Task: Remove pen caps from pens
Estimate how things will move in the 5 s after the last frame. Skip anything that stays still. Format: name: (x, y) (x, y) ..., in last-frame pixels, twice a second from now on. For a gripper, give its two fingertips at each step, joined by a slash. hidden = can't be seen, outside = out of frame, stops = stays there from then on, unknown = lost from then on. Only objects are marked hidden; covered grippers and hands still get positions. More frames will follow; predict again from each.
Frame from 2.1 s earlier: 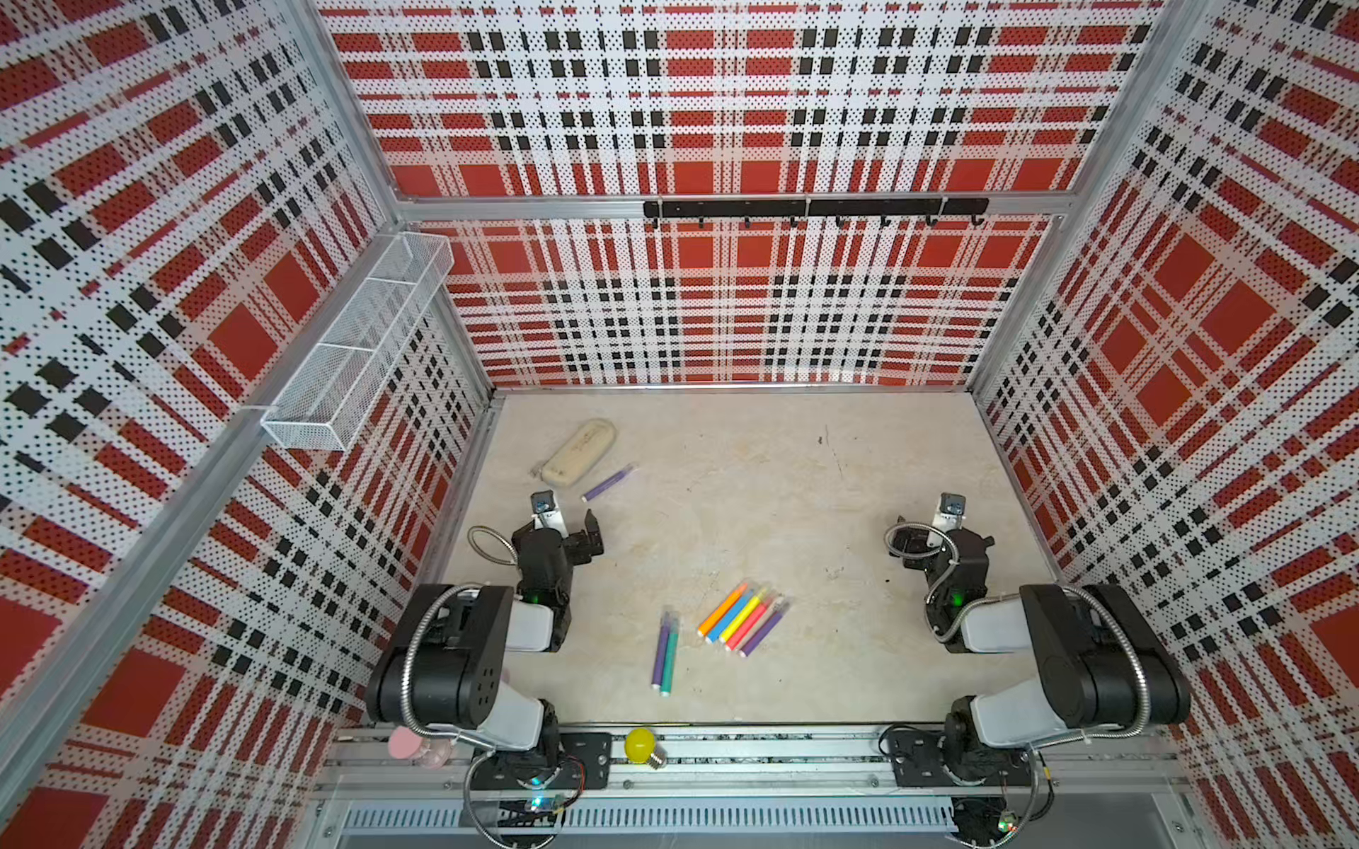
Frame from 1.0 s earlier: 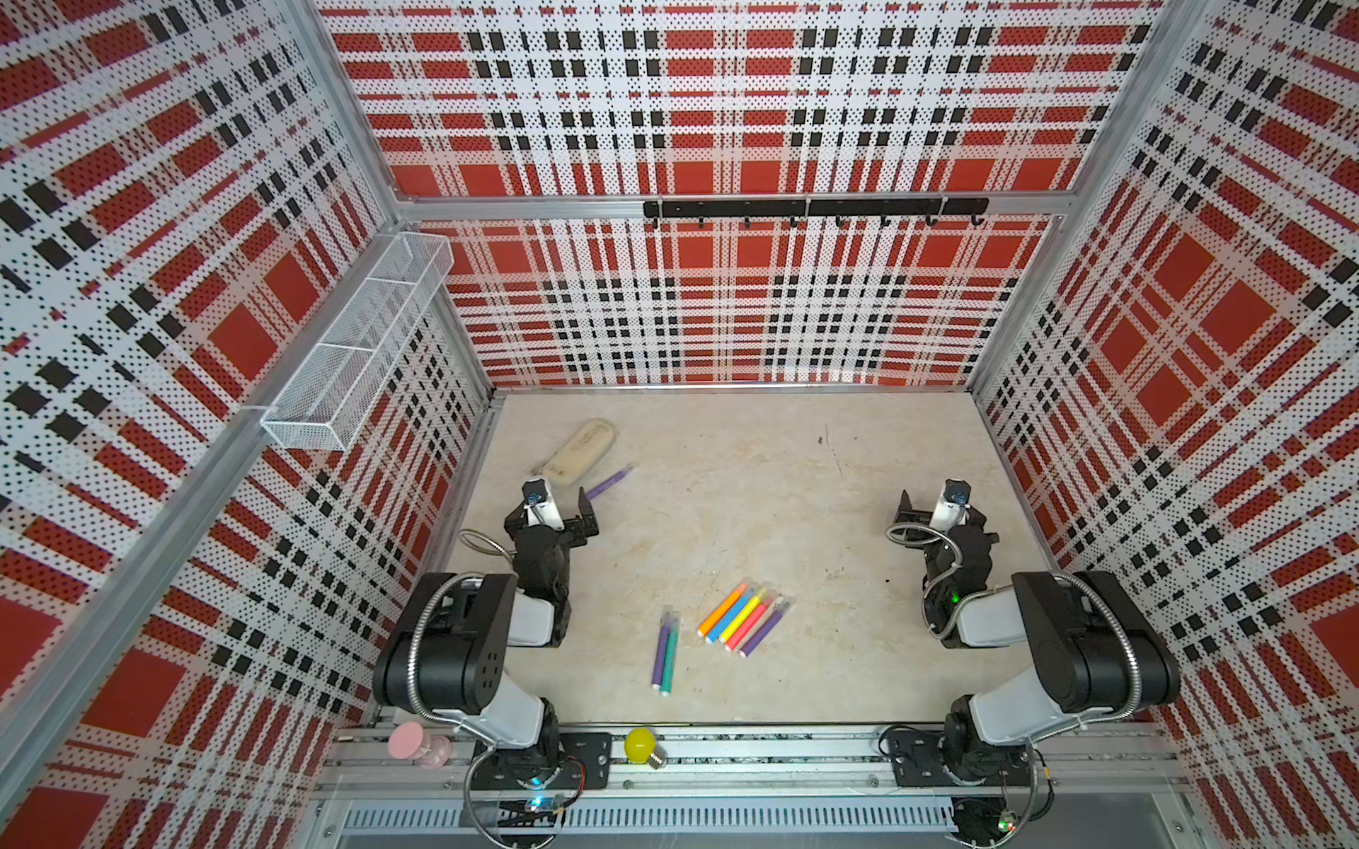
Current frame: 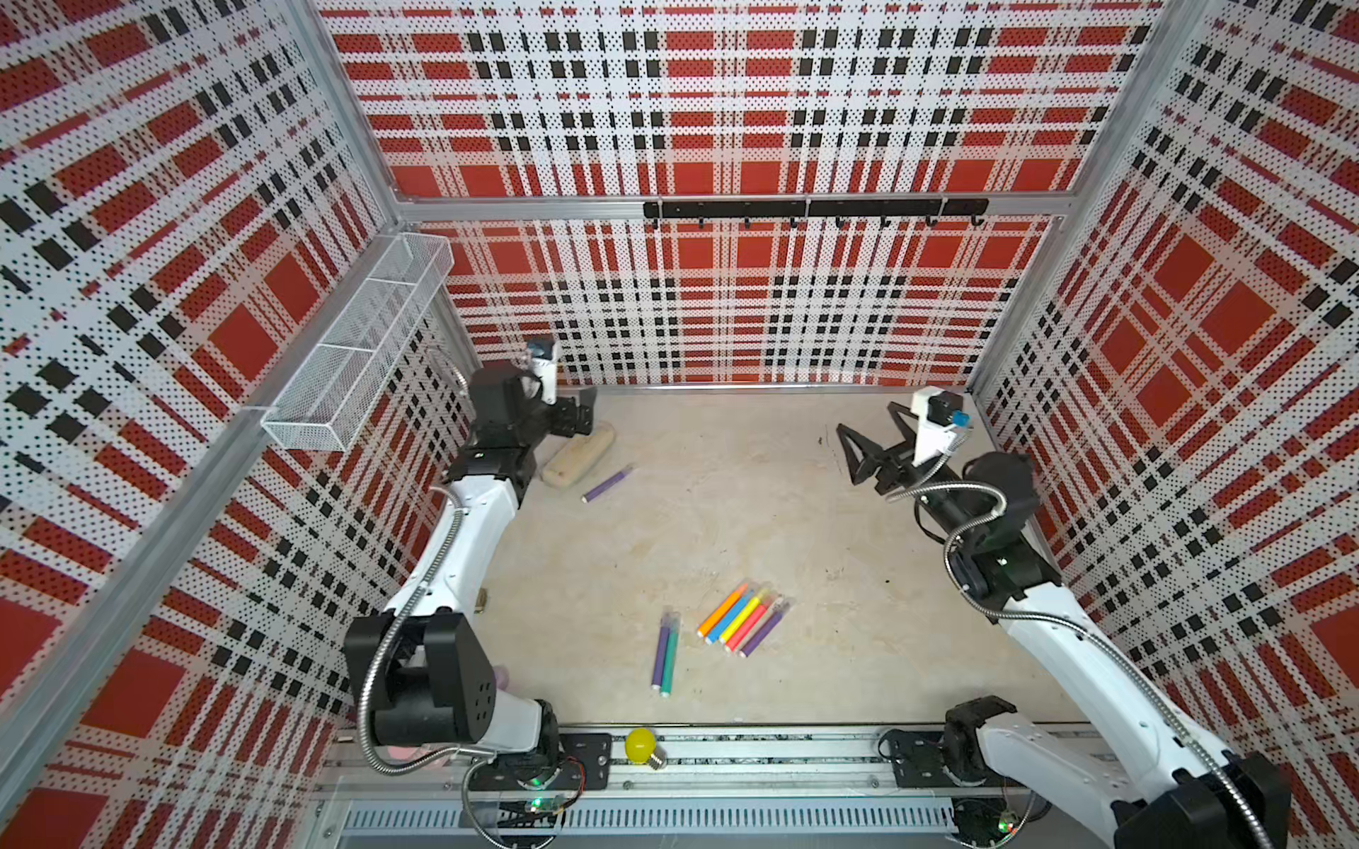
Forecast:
purple pen: (607, 482) (607, 482) (607, 482) hidden (643, 490) (658, 490) (682, 489) (702, 490) stops
robot's left gripper: (541, 382)/(594, 391) (599, 449)/(632, 462) (598, 466)/(623, 478) (606, 482)/(622, 492) (622, 489)/(627, 492) (695, 441)/(702, 445) (688, 500)/(696, 505) (698, 497)/(705, 502) stops
robot's right gripper: (840, 425)/(889, 405) (828, 376)/(878, 350) (812, 403)/(859, 380) (813, 403)/(859, 380) (815, 400)/(862, 378) (798, 403)/(838, 386) (758, 425)/(769, 404) (719, 466)/(723, 433) (709, 467)/(710, 439) (709, 461)/(709, 441) (708, 456)/(708, 450)

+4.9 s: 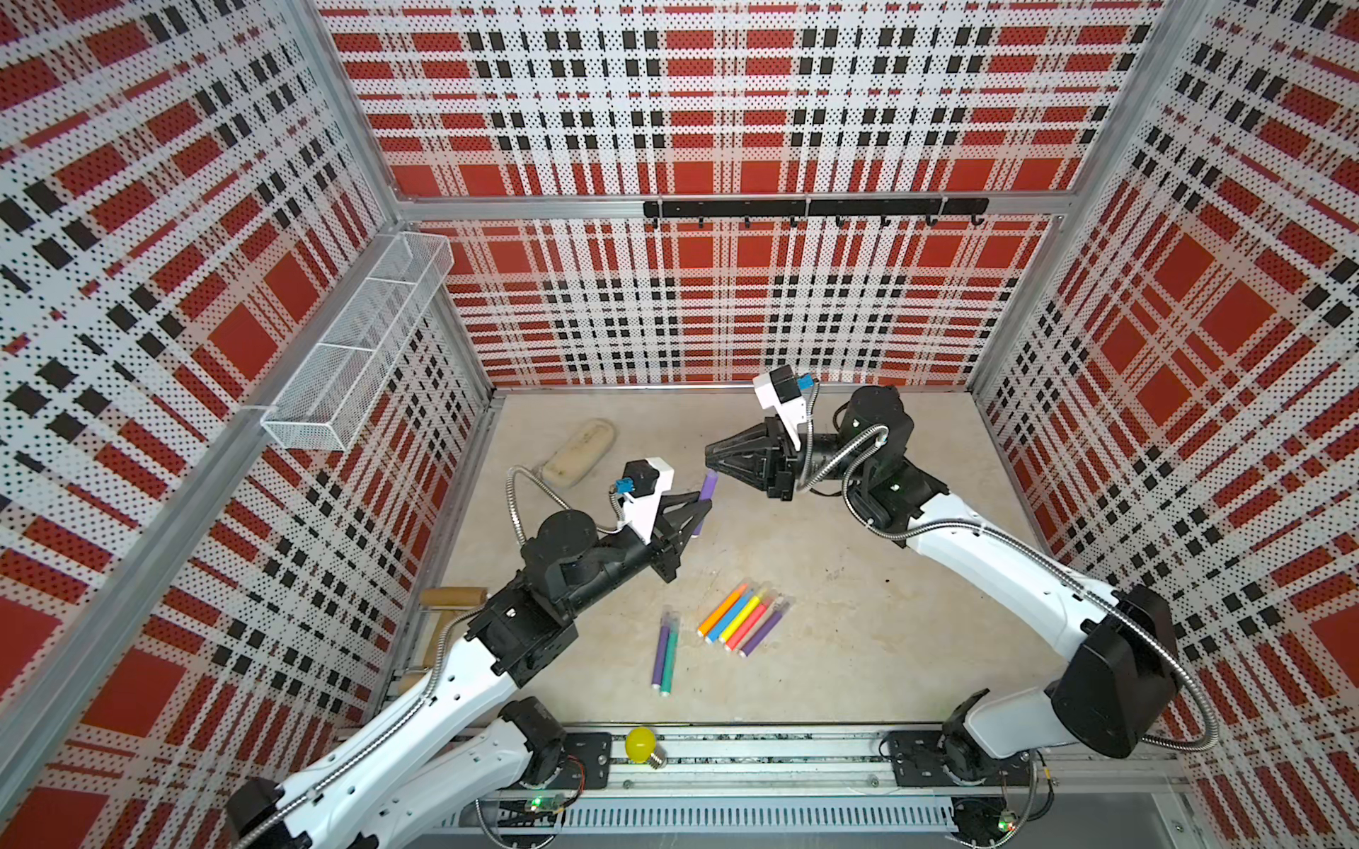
purple pen: (703, 499) (707, 501) (722, 533) (688, 527) (653, 521) (633, 518) stops
orange pen: (722, 609) (722, 609) (722, 609) (722, 609) (722, 609) (722, 609) (722, 609) (722, 609) hidden hidden (726, 556)
robot's left gripper: (703, 497)/(709, 502) (708, 502)/(714, 507) (718, 538)/(723, 544) (648, 484)/(656, 485) (635, 515)/(641, 516) (626, 517)/(640, 520) (637, 481)/(663, 487) (681, 578)/(703, 591) (702, 602)/(721, 617) (709, 596)/(714, 600) (717, 561)/(723, 565)
robot's right gripper: (707, 457)/(707, 452) (711, 454)/(711, 449) (761, 395)/(763, 387) (822, 406)/(830, 405) (830, 483)/(837, 481) (827, 498)/(844, 494) (827, 476)/(849, 470) (824, 481)/(850, 474) (820, 501)/(846, 493) (820, 500)/(847, 493) (770, 516)/(783, 509)

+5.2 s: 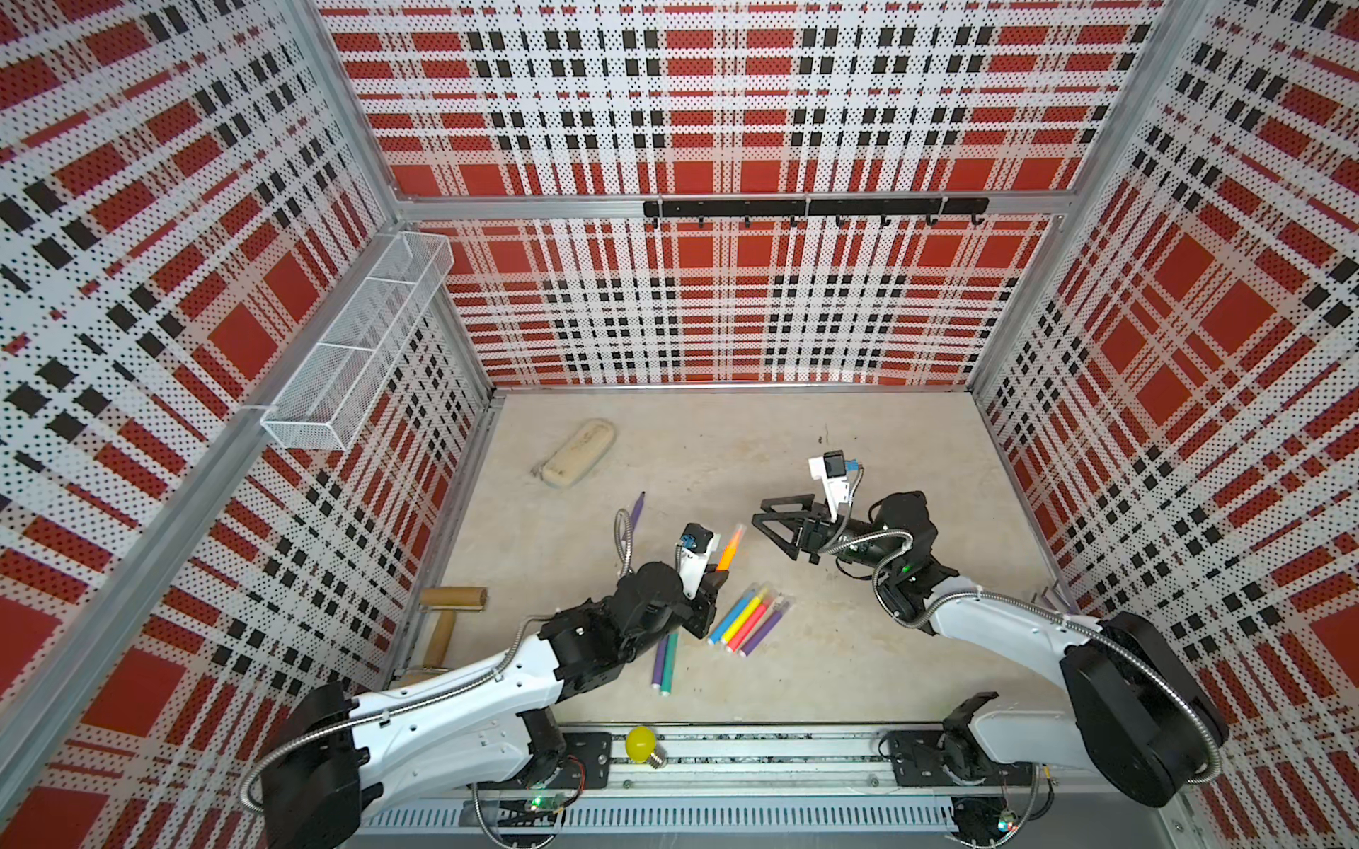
orange pen: (726, 556) (734, 565) (736, 566) (735, 560) (733, 541) (730, 579) (690, 543) hidden hidden (658, 533) (658, 533)
robot's left gripper: (719, 570)/(725, 574) (731, 575)/(736, 579) (731, 573)/(737, 577) (732, 568)/(738, 572) (731, 553)/(737, 556) (723, 592)/(728, 596) (664, 526)/(670, 526) (653, 536)/(659, 537) (653, 535)/(658, 535) (650, 528)/(670, 531) (681, 506)/(704, 512)
robot's right gripper: (755, 517)/(763, 505) (741, 525)/(749, 512) (739, 524)/(744, 517) (739, 513)/(740, 511) (729, 490)/(731, 487) (791, 421)/(793, 419) (806, 447)/(813, 446) (800, 480)/(807, 479) (809, 499)/(816, 497) (806, 499)/(821, 495) (796, 471)/(815, 465)

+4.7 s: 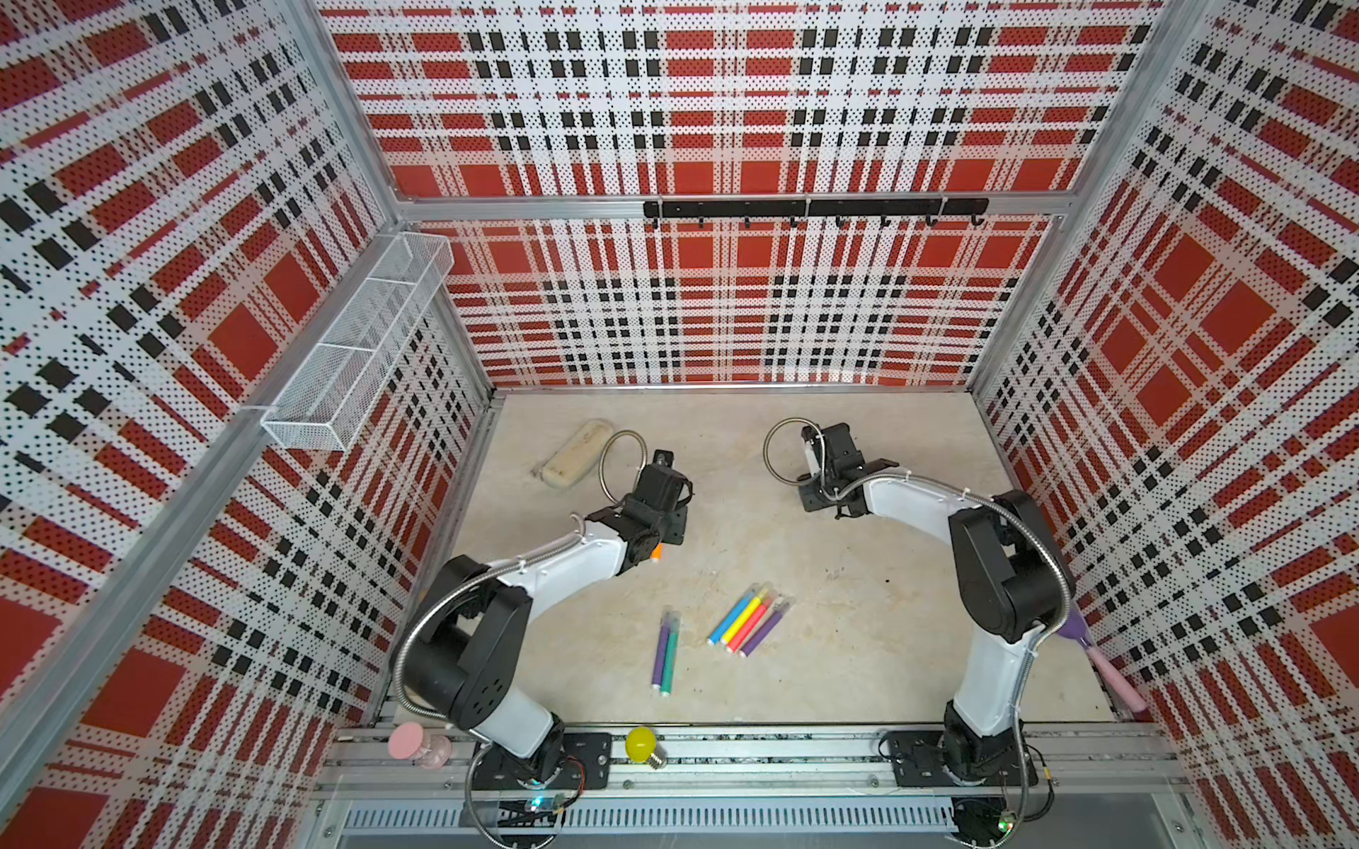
blue pen: (733, 616) (736, 617) (739, 619) (741, 620) (741, 620) hidden hidden (722, 571) (726, 583) stops
robot's left gripper: (654, 509)/(677, 513) (684, 553)/(705, 563) (707, 603)/(724, 616) (717, 603)/(735, 617) (724, 599)/(742, 613) (730, 608)/(740, 617) (723, 595)/(730, 599) (719, 575)/(725, 580) (725, 582)/(731, 586) stops
robot's right gripper: (805, 491)/(822, 486) (799, 477)/(820, 470) (801, 503)/(826, 494) (799, 502)/(824, 493) (799, 501)/(825, 492) (800, 502)/(826, 493) (809, 513)/(832, 508) (772, 547)/(781, 533) (736, 556)/(746, 538) (734, 549)/(739, 543) (730, 537)/(732, 534)

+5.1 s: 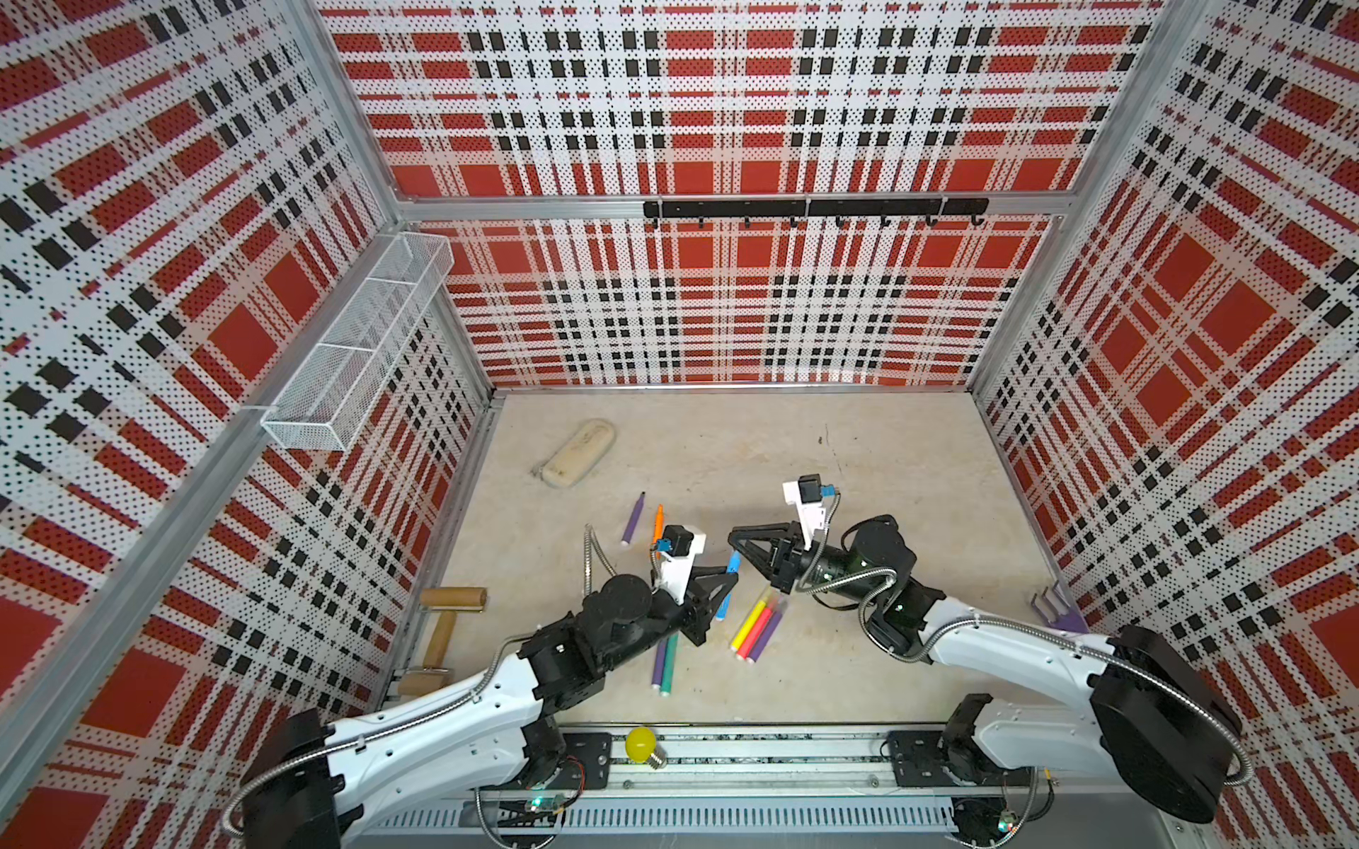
blue pen: (728, 582) (732, 588) (712, 579) (677, 542) stops
robot's left gripper: (731, 574)/(737, 579) (738, 569)/(744, 573) (705, 584)/(712, 587) (681, 546)/(687, 547) (677, 532)/(683, 532) (669, 523)/(689, 524) (675, 509)/(698, 511) (684, 543)/(707, 550) (717, 591)/(738, 605) (733, 617)/(753, 633) (744, 609)/(760, 620)
robot's right gripper: (732, 534)/(734, 530) (742, 519)/(745, 516) (785, 429)/(790, 428) (818, 476)/(826, 474) (824, 502)/(831, 500) (826, 497)/(833, 496) (827, 505)/(833, 504) (823, 505)/(835, 502) (821, 498)/(833, 496) (822, 484)/(837, 480) (821, 490)/(837, 485)

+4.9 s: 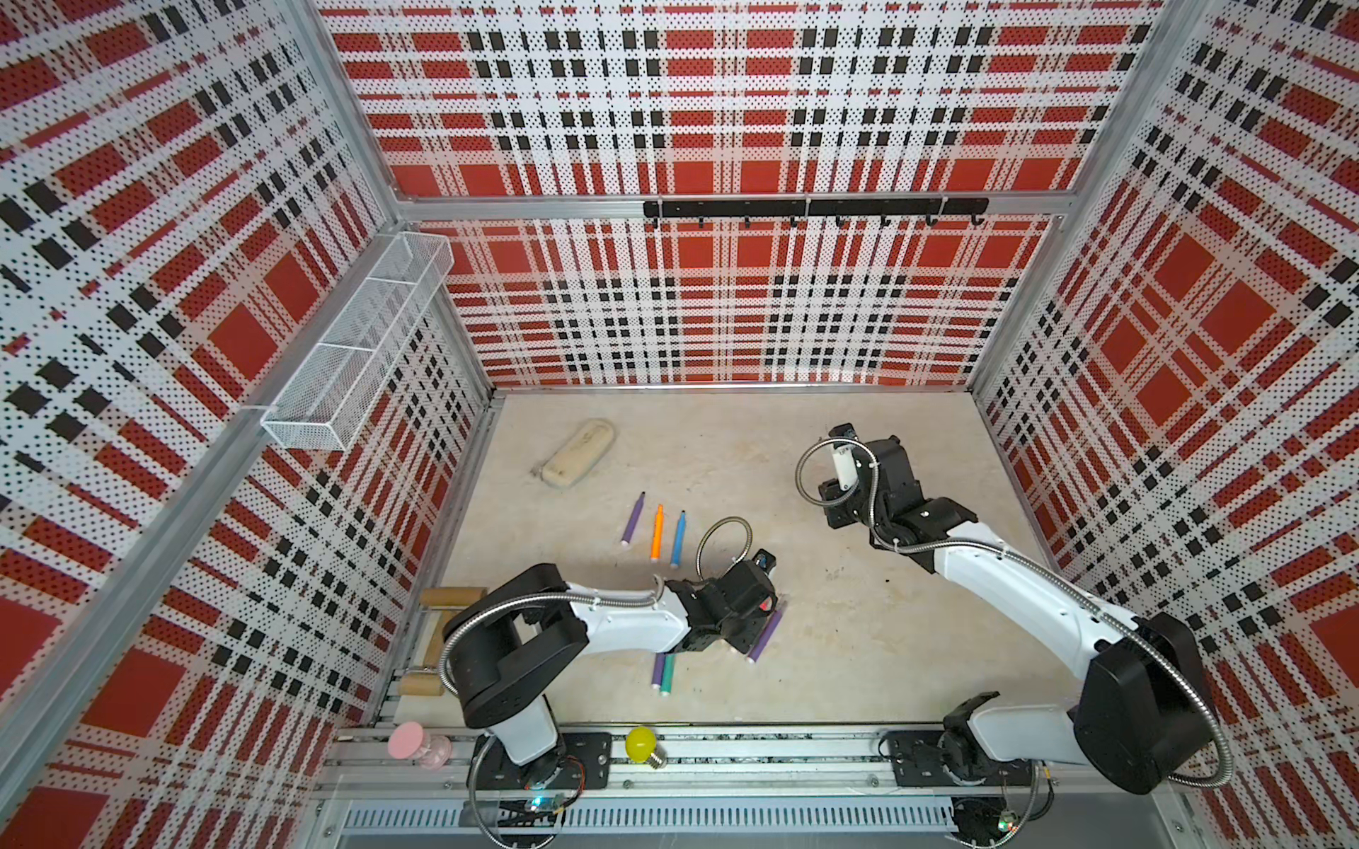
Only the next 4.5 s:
yellow pen: hidden hidden hidden (741, 616) hidden (722, 567) (722, 570) stops
robot's left gripper: (741, 610)/(759, 623) (738, 607)/(758, 622) (729, 595)/(750, 608) (729, 604)/(749, 617) (739, 605)/(746, 610) (721, 579)/(728, 583) stops
robot's right gripper: (821, 489)/(837, 484) (820, 491)/(837, 486) (818, 493)/(836, 488) (818, 494)/(836, 488) (815, 498)/(834, 492) (770, 525)/(793, 511) (750, 533)/(758, 515) (733, 541)/(738, 529) (730, 542)/(731, 535) (725, 541)/(725, 538)

